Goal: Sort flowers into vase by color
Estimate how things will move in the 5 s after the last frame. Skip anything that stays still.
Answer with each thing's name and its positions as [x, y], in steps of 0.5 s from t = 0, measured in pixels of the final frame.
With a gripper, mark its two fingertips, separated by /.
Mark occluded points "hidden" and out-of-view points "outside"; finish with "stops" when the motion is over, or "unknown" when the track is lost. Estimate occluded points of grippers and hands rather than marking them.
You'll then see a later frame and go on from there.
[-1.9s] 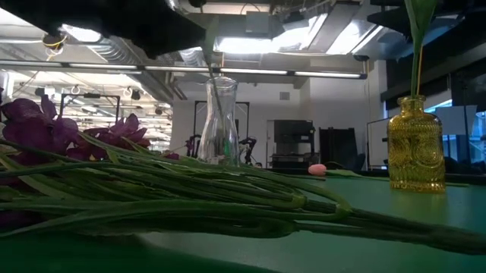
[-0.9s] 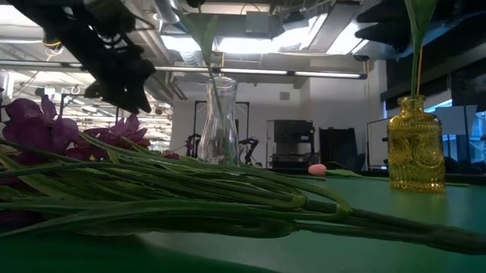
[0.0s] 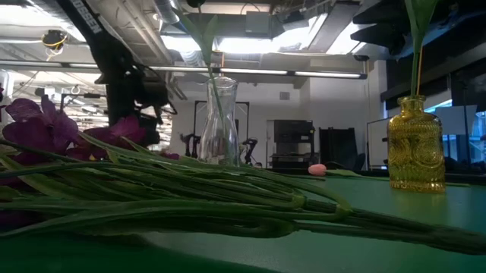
purple flower bunch: [166, 155] [163, 153] [161, 127] [125, 3] hidden hidden [233, 4] [211, 3] [196, 2] [210, 2] [220, 3]
robot's left gripper: [120, 172]/[129, 175] [126, 174]/[128, 175] [142, 132]/[142, 132] outside outside outside outside outside outside outside outside
robot's right gripper: [351, 19]/[349, 35] [351, 21]/[349, 37] [352, 27]/[350, 42] [352, 28]/[350, 43] [351, 28]/[349, 43] [352, 28]/[350, 43] [353, 31]/[351, 46] stops

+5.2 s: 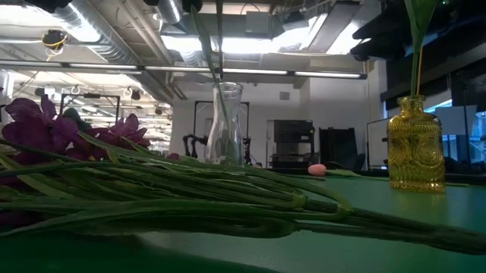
purple flower bunch: [219, 3] [227, 6] [222, 9] [200, 9] [203, 10] [206, 11] [208, 18] [211, 28] [212, 32] [213, 38] [214, 42]
robot's left gripper: outside [234, 10]/[234, 9] [224, 7]/outside outside outside outside outside [218, 22]/[236, 7] [203, 20]/[221, 2] [205, 27]/outside [193, 53]/[206, 38]

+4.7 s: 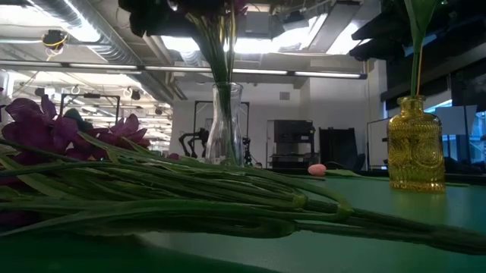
white flower bunch: [260, 168] [260, 168] [260, 168] [260, 168] [260, 168] [260, 168] [260, 168] [260, 168] [260, 154] [264, 114] [299, 37]
robot's left gripper: [204, 33]/[216, 9] [176, 59]/[189, 46] [152, 62]/[161, 56] [125, 66]/[141, 65] [134, 93]/[152, 95] [151, 125]/[165, 122] [153, 130]/[168, 125] stops
robot's right gripper: [350, 35]/[348, 51] [351, 36]/[349, 52] [347, 44]/[349, 55] [330, 60]/[336, 67] [298, 112]/[302, 117] [289, 140]/[291, 145] [286, 166]/[289, 167] [291, 180]/[293, 180] [295, 179]/[295, 179] [303, 119]/[303, 119] [333, 36]/[333, 36]

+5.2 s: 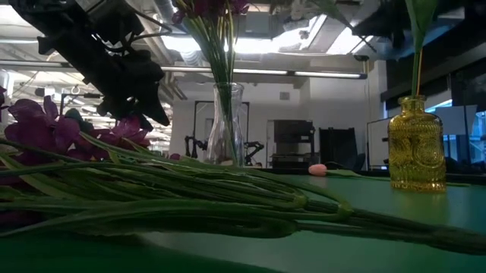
white flower bunch: [323, 11] [338, 21] [351, 27] [370, 14] [379, 10] [375, 13] [371, 15] [368, 15] [367, 15] [366, 15] [360, 21]
robot's left gripper: [153, 130]/[168, 124] [153, 130]/[168, 124] [153, 130]/[168, 124] [153, 130]/[168, 124] [153, 130]/[168, 124] [153, 130]/[168, 124] [156, 128]/[171, 122] [174, 90]/[188, 84] [176, 69]/[190, 63] stops
robot's right gripper: [350, 32]/[350, 32] [378, 43]/[378, 43] [379, 63]/[379, 63] [379, 38]/[379, 38] [390, 37]/[390, 37] [395, 47]/[395, 47] [392, 47]/[392, 47] [393, 47]/[393, 47] [390, 64]/[390, 64] [391, 49]/[391, 49] [387, 53]/[387, 53]

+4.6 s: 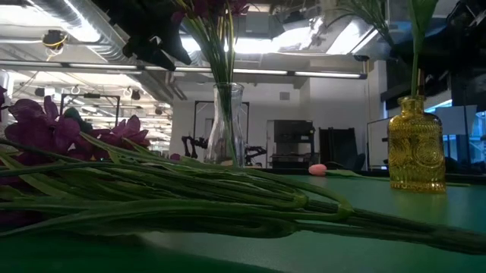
white flower bunch: [366, 15] [358, 23] [350, 30] [342, 36] [340, 40] [340, 47] stops
robot's right gripper: [391, 51]/[391, 51] [386, 55]/[386, 55] [383, 70]/[383, 71] [386, 81]/[385, 82] [387, 78]/[384, 82] [390, 76]/[382, 87] [390, 77]/[382, 87] [392, 76]/[383, 87] [391, 70]/[379, 88] [398, 34]/[382, 64] [373, 23]/[365, 52]

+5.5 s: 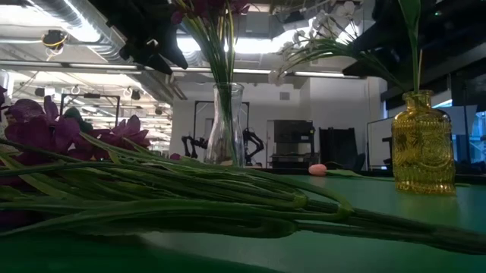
white flower bunch: [342, 50] [355, 49] [365, 38] [374, 33] [382, 45] [384, 46] [377, 51] [368, 58] [357, 60] [348, 56] [346, 55]
yellow glass vase: [423, 147] [423, 147] [426, 148] [427, 149] [419, 149] [410, 149] [397, 149] [383, 149] stops
tulip stem with broad green leaves: [415, 47] [415, 47] [414, 49] [412, 50] [405, 51] [397, 53] [385, 55] [372, 58] stops
robot's left gripper: [172, 74]/[186, 69] [172, 74]/[186, 69] [171, 75]/[185, 70] [170, 76]/[184, 71] [169, 77]/[183, 72] [169, 77]/[183, 72] [169, 77]/[183, 72] [168, 78]/[182, 73] [166, 79]/[180, 75] stops
robot's right gripper: [345, 48]/[342, 71] [345, 51]/[343, 61] [359, 32]/[359, 33] [367, 37]/[367, 38] [371, 62]/[371, 62] [368, 55]/[368, 55] [359, 74]/[359, 74] [346, 83]/[347, 86] [356, 69]/[355, 84] [369, 48]/[364, 69] [392, 71]/[389, 86]

